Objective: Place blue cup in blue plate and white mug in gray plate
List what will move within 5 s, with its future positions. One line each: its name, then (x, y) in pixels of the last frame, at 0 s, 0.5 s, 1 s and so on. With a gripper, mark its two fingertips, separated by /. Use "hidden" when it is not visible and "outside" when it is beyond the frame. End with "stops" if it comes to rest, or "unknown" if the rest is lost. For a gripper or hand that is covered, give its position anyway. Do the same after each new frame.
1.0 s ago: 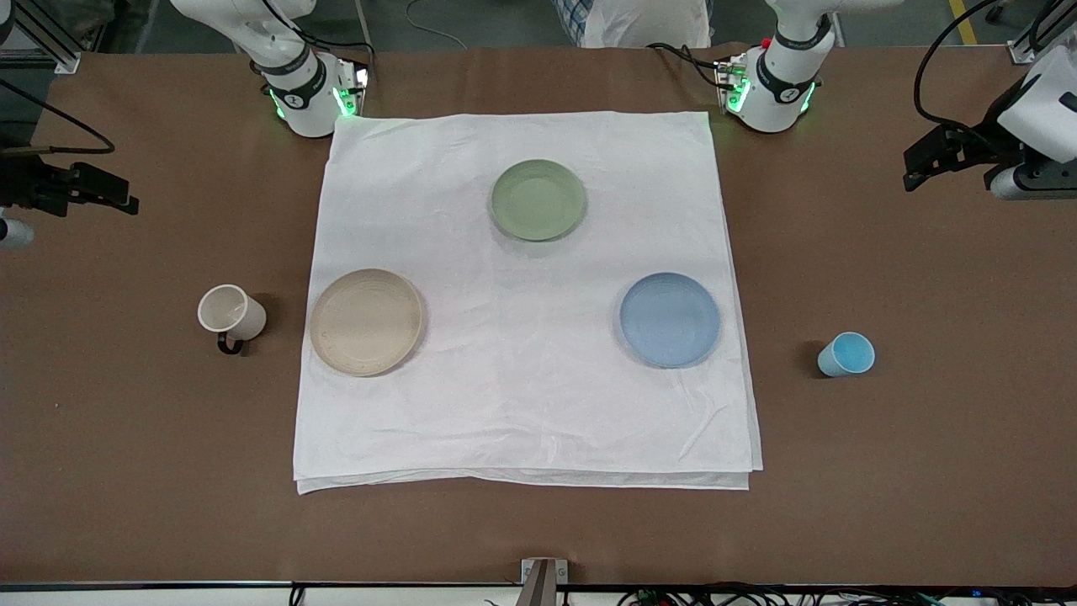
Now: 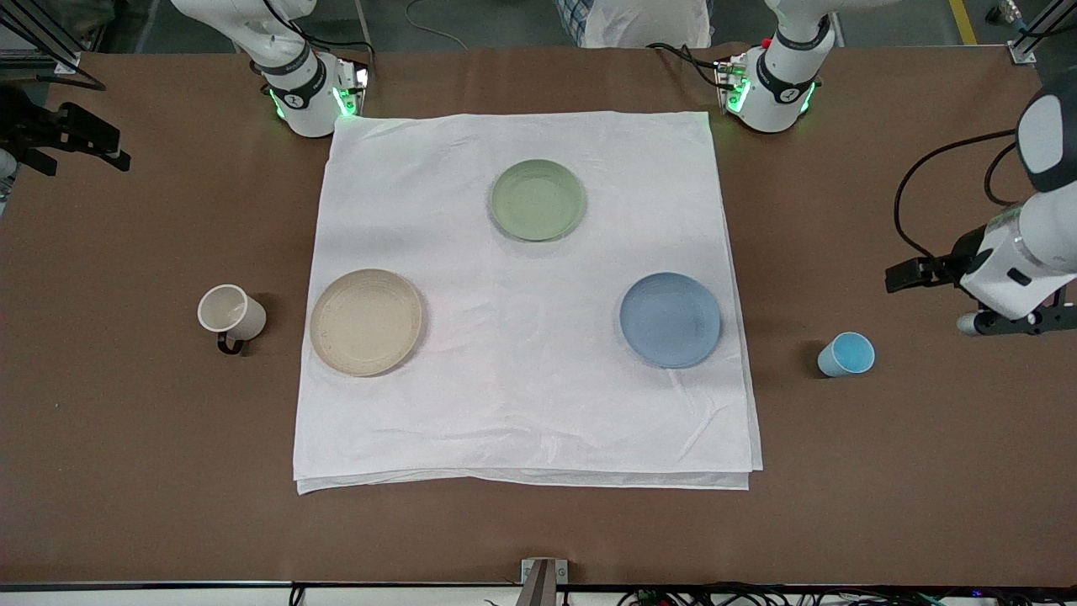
blue cup: (846, 353) (846, 353) (846, 353) (826, 349) (804, 344) (760, 330) (692, 307) stops
white mug with black handle: (231, 316) (231, 316) (231, 316) (232, 316) (233, 315) (254, 307) (296, 292) (346, 296) (361, 301) stops
robot's left gripper: (891, 287)/(951, 282) (871, 341)/(921, 333) (850, 357)/(892, 350) (851, 356)/(872, 352) (850, 356)/(852, 356) (746, 321)/(748, 320) (694, 298)/(696, 298) (689, 308)/(705, 302) (710, 332)/(759, 316) (827, 326)/(890, 316) (892, 250)/(962, 245)
robot's right gripper: (59, 170)/(126, 165) (50, 170)/(119, 164) (71, 252)/(135, 248) (146, 354)/(196, 354) (204, 340)/(240, 339) (224, 337)/(233, 337) (273, 322)/(282, 322) (340, 319)/(349, 320) (338, 324)/(361, 327) (244, 316)/(295, 318) (101, 282)/(157, 281)

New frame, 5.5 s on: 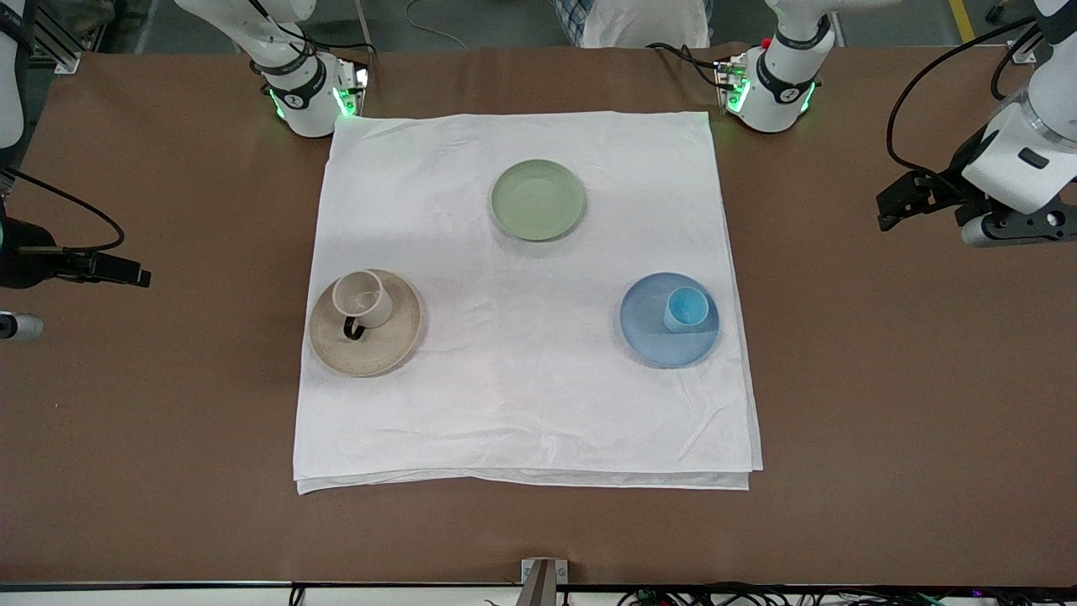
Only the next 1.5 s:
robot's left gripper: (885, 224)/(955, 220) (875, 218)/(944, 215) (879, 211)/(948, 209) (896, 205)/(966, 203)
robot's right gripper: (88, 276)/(147, 280) (103, 262)/(163, 263) (81, 227)/(144, 225) (67, 178)/(133, 175)

